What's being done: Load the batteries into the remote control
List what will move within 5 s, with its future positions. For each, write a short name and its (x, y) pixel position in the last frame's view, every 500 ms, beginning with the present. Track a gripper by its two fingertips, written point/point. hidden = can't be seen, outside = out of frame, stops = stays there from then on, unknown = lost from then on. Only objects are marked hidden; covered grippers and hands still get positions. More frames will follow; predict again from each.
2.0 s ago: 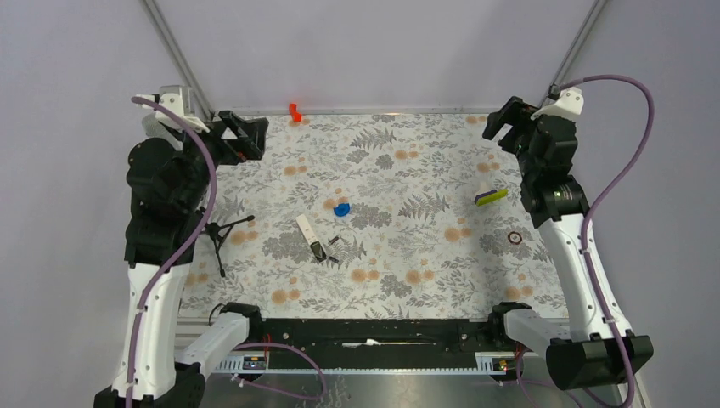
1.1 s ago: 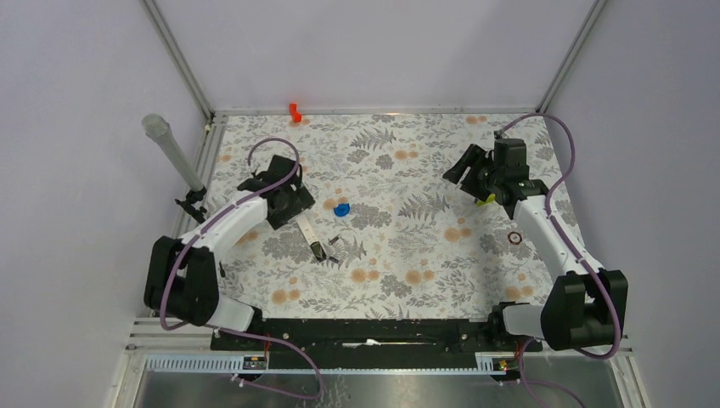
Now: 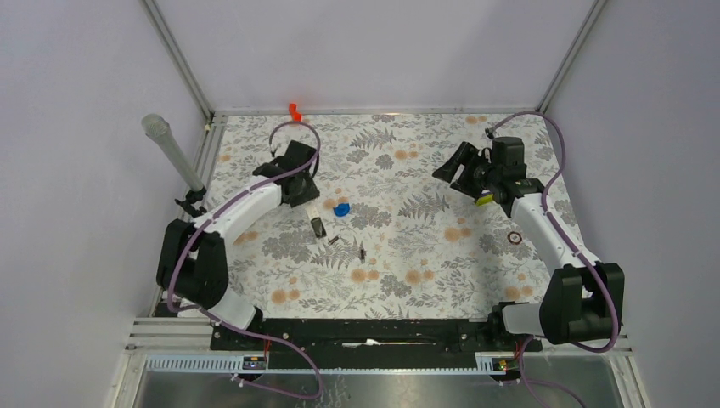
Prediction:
white remote control: (314, 218) (358, 165) (370, 148) (371, 145) (379, 135) (390, 139) (390, 150) (382, 157) (376, 160) stops
white battery cover: hidden (362, 165) (372, 148) (372, 145) (380, 135) (391, 139) (391, 150) (382, 157) (376, 160) stops
small dark battery: (362, 255) (385, 254) (401, 251) (415, 250) (425, 249) stops
robot's left gripper: (305, 200)/(313, 197) (360, 144)/(365, 143) (377, 123)/(377, 123) (377, 122)/(377, 122) (362, 128)/(373, 126) (362, 161)/(385, 166) (374, 165)/(388, 168) (371, 171)/(376, 172) (363, 178)/(365, 180) stops
robot's right gripper: (433, 174)/(450, 184) (381, 167)/(391, 169) (373, 157)/(371, 153) (368, 155)/(368, 153) (377, 138)/(381, 142) (384, 144)/(388, 151) (385, 151)/(390, 159) (391, 137)/(409, 154) (399, 152)/(407, 145) (395, 152)/(397, 146) (385, 156)/(392, 147)

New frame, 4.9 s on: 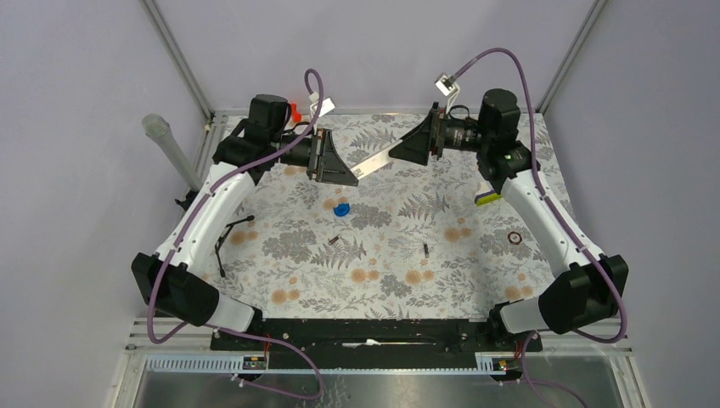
white remote control: (374, 162) (374, 164) (374, 165) (370, 156) (367, 140) (368, 135) (368, 133) (368, 136) stops
white battery cover: (374, 162) (374, 164) (374, 165) (370, 156) (367, 140) stops
robot's left gripper: (357, 180)/(359, 181) (357, 177)/(358, 180) (356, 180)/(356, 183) (355, 174)/(358, 185) (329, 137)/(347, 164) (351, 129)/(359, 157) (348, 126)/(351, 148) (345, 125)/(348, 149) (352, 132)/(358, 157) (351, 125)/(358, 150) (350, 127)/(357, 149)
robot's right gripper: (388, 153)/(394, 143) (384, 167)/(386, 156) (387, 164)/(384, 155) (384, 150)/(383, 149) (384, 130)/(385, 135) (385, 126)/(385, 134) (386, 123)/(384, 131) (385, 127)/(384, 134) stops

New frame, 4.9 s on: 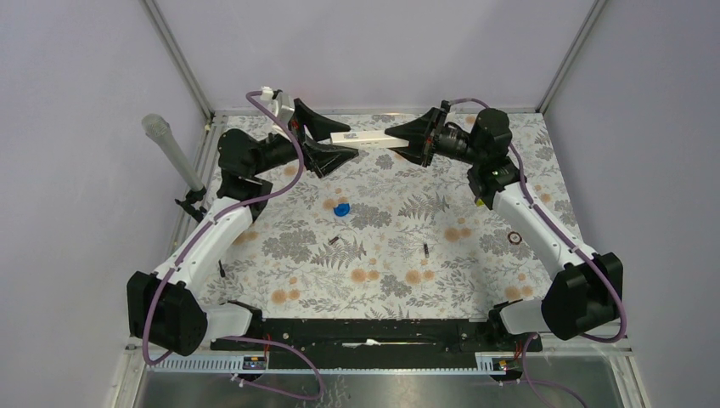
white remote control: (369, 140) (370, 135) (370, 135) (370, 135) (371, 144) (370, 150) (366, 150) (362, 151) (356, 149) (347, 145) (343, 148)
white battery cover: (369, 137) (370, 133) (370, 133) (370, 133) (371, 143) (370, 149) (366, 149) (362, 150) (356, 147) (347, 142) (343, 145)
robot's left gripper: (350, 126)/(357, 149) (349, 123)/(355, 144) (352, 126)/(357, 142) (355, 131)/(357, 140) (354, 140)/(355, 149) (355, 144)/(355, 153) (348, 142)/(348, 151) (344, 143)/(344, 152) (339, 142)/(339, 151) (315, 128)/(317, 136) (330, 147)/(333, 156)

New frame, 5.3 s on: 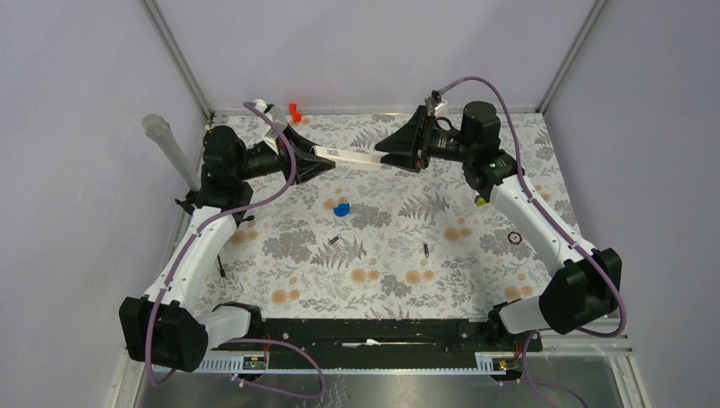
white battery cover: (349, 156) (351, 156) (351, 155) (350, 154) (350, 154) (350, 153) (361, 140) (379, 140) (395, 176) (401, 205) (399, 211)
robot's right gripper: (376, 146)/(381, 158) (378, 150)/(387, 161) (375, 146)/(381, 156) (374, 152)/(381, 163) (375, 155)/(377, 159) (378, 158)/(379, 158) (392, 141)/(392, 142) (410, 128)/(410, 128) (420, 181)/(420, 181) (421, 198)/(428, 204) (410, 175)/(426, 183)

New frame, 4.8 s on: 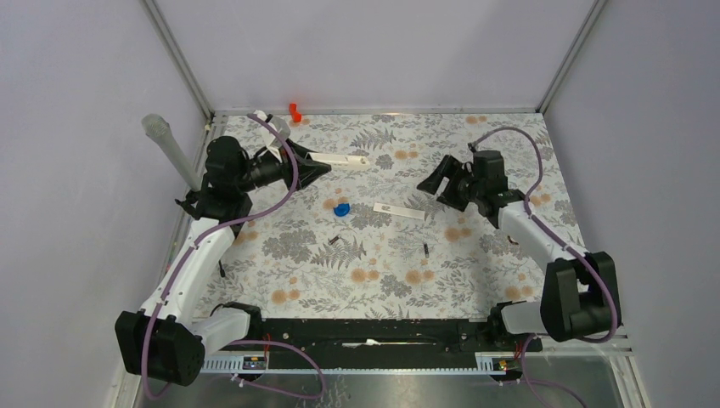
white remote control: (339, 161) (359, 176) (364, 189) (366, 201) (360, 197) (352, 161) (363, 132) (359, 133) (339, 136) (318, 140) (312, 155)
robot's left gripper: (326, 157)/(331, 165) (349, 173)/(351, 183) (352, 182)/(351, 194) (351, 189)/(349, 202) (340, 160)/(346, 203) (324, 133)/(343, 148) (345, 127)/(354, 118) (358, 121)/(362, 117) (360, 126)/(363, 125) (317, 126)/(322, 126) (311, 145)/(316, 144)
robot's right gripper: (418, 186)/(437, 197) (395, 165)/(400, 165) (376, 199)/(368, 194) (377, 207)/(373, 205) (375, 203)/(373, 201) (361, 170)/(361, 169) (371, 142)/(372, 141) (369, 146)/(371, 144) (366, 151)/(375, 146) (387, 168)/(402, 168) (415, 233)/(434, 233)

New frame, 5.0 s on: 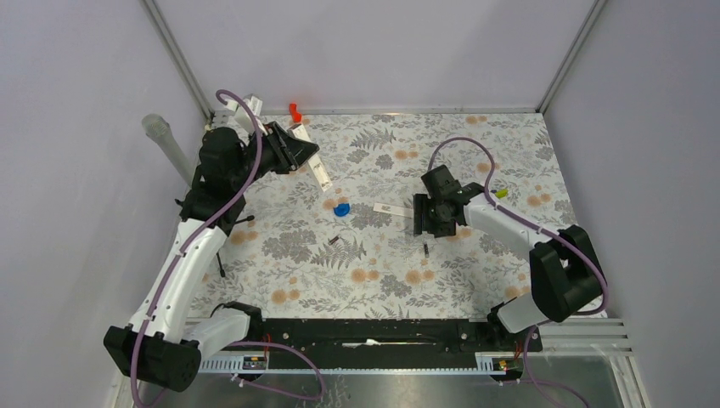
white remote control: (312, 157) (308, 161) (294, 167) (287, 173) (283, 175) (277, 176) (297, 184) (318, 185) (321, 177) (344, 169) (366, 139)
small dark battery: (334, 240) (334, 240) (334, 240) (334, 240) (334, 240) (332, 240) (372, 248) (401, 255) (402, 245) (407, 196) (402, 149)
robot's left gripper: (311, 146)/(317, 145) (306, 150)/(312, 149) (290, 154)/(297, 153) (283, 160)/(290, 160) (280, 161)/(287, 161) (273, 163)/(280, 163) (300, 170)/(306, 171) (320, 171)/(325, 172) (318, 166)/(323, 167) (342, 162)/(347, 161) (372, 124)/(373, 121)
robot's right gripper: (415, 234)/(434, 235) (380, 226)/(394, 226) (338, 233)/(352, 239) (336, 229)/(347, 235) (336, 231)/(343, 235) (335, 237)/(336, 237) (383, 242)/(384, 243) (398, 250)/(404, 248) (401, 249)/(402, 249) (407, 205)/(408, 205) (400, 130)/(401, 131)

